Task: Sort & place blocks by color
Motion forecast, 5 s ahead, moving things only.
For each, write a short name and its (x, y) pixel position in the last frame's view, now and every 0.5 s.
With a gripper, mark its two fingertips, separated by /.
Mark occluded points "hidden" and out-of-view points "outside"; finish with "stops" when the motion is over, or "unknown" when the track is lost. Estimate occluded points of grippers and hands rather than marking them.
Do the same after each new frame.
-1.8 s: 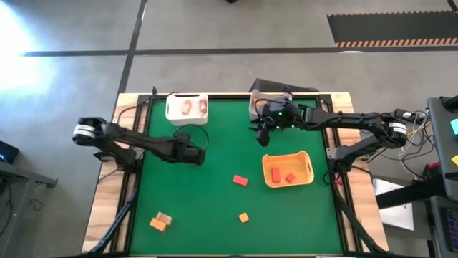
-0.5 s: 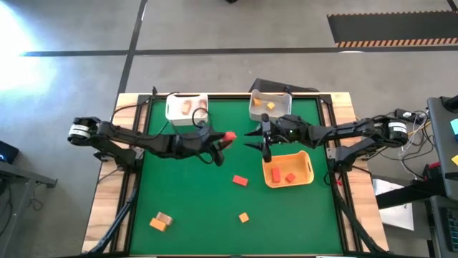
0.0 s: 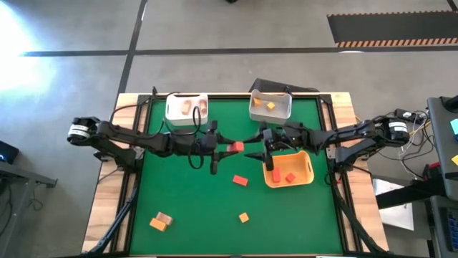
red cube block: (235, 147) (235, 151) (233, 151) (233, 150) (234, 149) (237, 147) (238, 145) (245, 148) (274, 155) hidden hidden
robot's left gripper: (238, 144)/(238, 151) (237, 148)/(237, 155) (235, 147)/(235, 154) (235, 147)/(235, 154) (235, 147)/(235, 153) (238, 145)/(238, 152) (239, 143)/(239, 149) (240, 139)/(240, 154) (238, 134)/(238, 151) (236, 127)/(238, 143) (234, 139)/(235, 153)
robot's right gripper: (244, 154)/(243, 143) (245, 160)/(245, 149) (245, 158)/(245, 147) (245, 156)/(245, 146) (242, 151)/(243, 137) (237, 156)/(236, 141) (236, 154)/(236, 143) (239, 153)/(238, 147) (288, 163)/(289, 158) (295, 170)/(296, 160) (280, 163)/(283, 152)

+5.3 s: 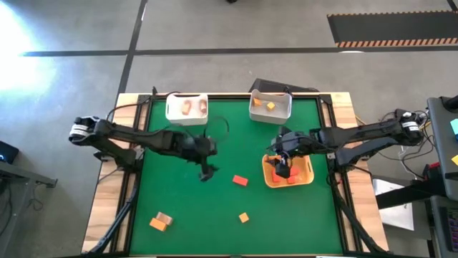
wooden arch block: (165, 219) (165, 219) (165, 219) (165, 219) (165, 219) (167, 216) (215, 164) (246, 161) (244, 159) (244, 158) (244, 155)
robot's left gripper: (216, 156)/(219, 169) (174, 199)/(179, 212) (169, 221)/(177, 231) (168, 215)/(175, 224) (168, 216)/(174, 223) (176, 217)/(176, 218) (219, 173)/(219, 174) (244, 167)/(244, 168) (242, 165)/(242, 166) (243, 164)/(243, 165) (243, 161)/(243, 163)
robot's right gripper: (266, 161)/(267, 150) (265, 161)/(264, 150) (264, 161)/(264, 150) (264, 162)/(263, 150) (264, 162)/(263, 150) (263, 162)/(263, 150) (267, 166)/(266, 154) (270, 168)/(268, 154) (262, 157)/(263, 143) (249, 164)/(251, 145) (246, 166)/(247, 146)

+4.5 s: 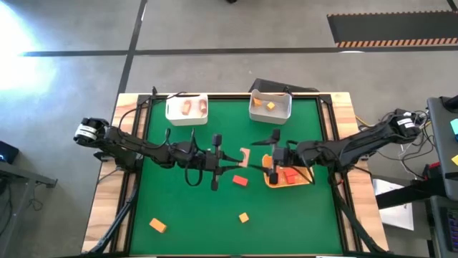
wooden arch block: (244, 158) (244, 155) (244, 153) (245, 152) (246, 152) (254, 140) (268, 105) (257, 84) (229, 74) (209, 91) (192, 109)
robot's left gripper: (243, 164)/(243, 165) (243, 161)/(243, 163) (243, 160)/(243, 162) (243, 158)/(243, 160) (243, 158)/(243, 160) (238, 150)/(238, 165) (218, 117)/(223, 132) (194, 78)/(202, 89) (177, 68)/(187, 71) (168, 61)/(178, 64) (168, 61)/(177, 64)
robot's right gripper: (249, 164)/(251, 145) (246, 166)/(247, 146) (245, 162)/(247, 143) (243, 161)/(245, 141) (243, 159)/(244, 144) (249, 154)/(252, 141) (263, 110)/(272, 104) (254, 94)/(260, 86) (229, 74)/(232, 66) (201, 95)/(205, 88) (196, 101)/(201, 94)

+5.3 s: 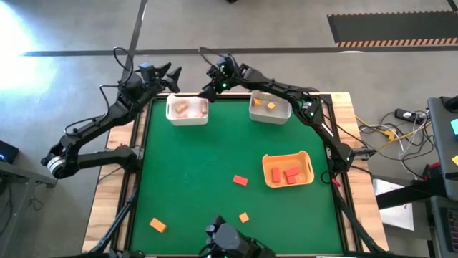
red rectangular block: (240, 181) (240, 181) (240, 181) (240, 181) (240, 181) (240, 181) (240, 181) (240, 180) (241, 179) (244, 171) (252, 156)
robot's left gripper: (171, 64)/(181, 67) (177, 72)/(185, 76) (193, 85)/(199, 95) (198, 103)/(200, 116) (215, 124)/(214, 138) (224, 133)/(224, 146) (236, 163)/(234, 175) (242, 174)/(240, 186) (238, 176)/(237, 181) (241, 168)/(240, 173) (249, 154)/(249, 160)
robot's right gripper: (199, 96)/(204, 90) (204, 91)/(209, 82) (206, 131)/(204, 119) (227, 160)/(222, 145) (251, 158)/(249, 144) (264, 171)/(265, 158) (267, 169)/(269, 156) (266, 169)/(268, 156) (266, 168)/(269, 154) (263, 166)/(265, 152) (259, 165)/(260, 149)

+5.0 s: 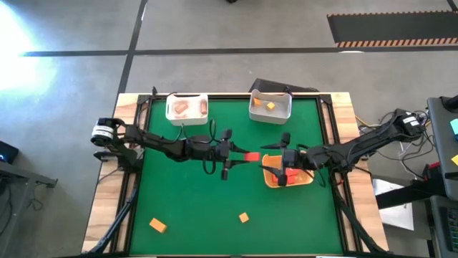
red rectangular block: (252, 156) (254, 154) (254, 155) (254, 155) hidden hidden hidden hidden hidden hidden (293, 165)
robot's left gripper: (249, 154)/(249, 160) (251, 152)/(251, 158) (251, 152)/(251, 158) (251, 151)/(251, 160) (250, 148)/(250, 162) (247, 140)/(248, 156) (247, 139)/(247, 155) (246, 144)/(247, 160) (246, 161)/(245, 178) (236, 176)/(236, 191) (229, 172)/(228, 189)
robot's right gripper: (259, 165)/(260, 149) (256, 164)/(258, 148) (254, 163)/(255, 150) (254, 158)/(255, 152) (257, 157)/(258, 152) (293, 165)/(297, 162) (289, 169)/(297, 160) (276, 163)/(282, 154) (263, 166)/(267, 155) (255, 179)/(256, 166) (254, 215)/(249, 200)

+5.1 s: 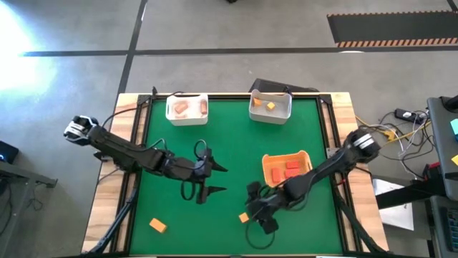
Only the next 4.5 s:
orange cube block: (244, 217) hidden hidden hidden hidden hidden hidden hidden hidden (261, 104)
robot's left gripper: (227, 171)/(227, 188) (227, 173)/(226, 189) (227, 175)/(226, 191) (229, 167)/(228, 184) (222, 132)/(223, 148) (217, 99)/(221, 114) (214, 93)/(220, 106) (216, 106)/(221, 119) (199, 168)/(202, 181) (164, 216)/(172, 227)
robot's right gripper: (252, 219)/(247, 205) (244, 226)/(239, 213) (243, 221)/(241, 216) (248, 196)/(247, 191) (253, 128)/(253, 123) (265, 104)/(267, 100) (261, 101)/(267, 93) (257, 105)/(262, 97) (252, 125)/(255, 116) (249, 136)/(251, 127)

